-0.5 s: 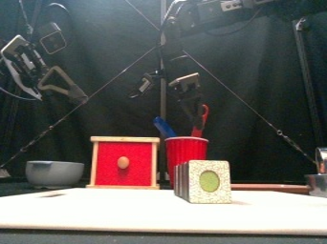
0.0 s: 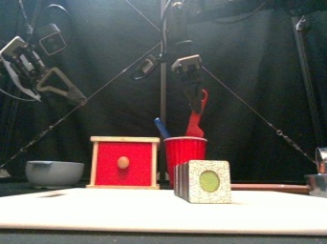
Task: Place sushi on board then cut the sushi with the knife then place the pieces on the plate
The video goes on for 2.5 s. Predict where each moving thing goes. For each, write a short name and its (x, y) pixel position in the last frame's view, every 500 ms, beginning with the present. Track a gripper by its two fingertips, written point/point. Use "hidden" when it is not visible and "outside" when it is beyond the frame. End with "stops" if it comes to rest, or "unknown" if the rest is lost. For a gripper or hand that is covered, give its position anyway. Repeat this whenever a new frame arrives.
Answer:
red plastic knife: (193, 130) (198, 96) (193, 69) (188, 84) (182, 99) (177, 114)
left gripper: (86, 101)/(83, 104) (86, 101)/(83, 104) (91, 81)/(88, 86) (106, 90)/(102, 94) (121, 99)/(116, 102) (136, 107)/(130, 110)
right gripper: (198, 113)/(196, 111) (211, 73)/(208, 71) (218, 52)/(215, 50) (216, 71)/(214, 68) (215, 90)/(212, 87) (214, 109)/(211, 105)

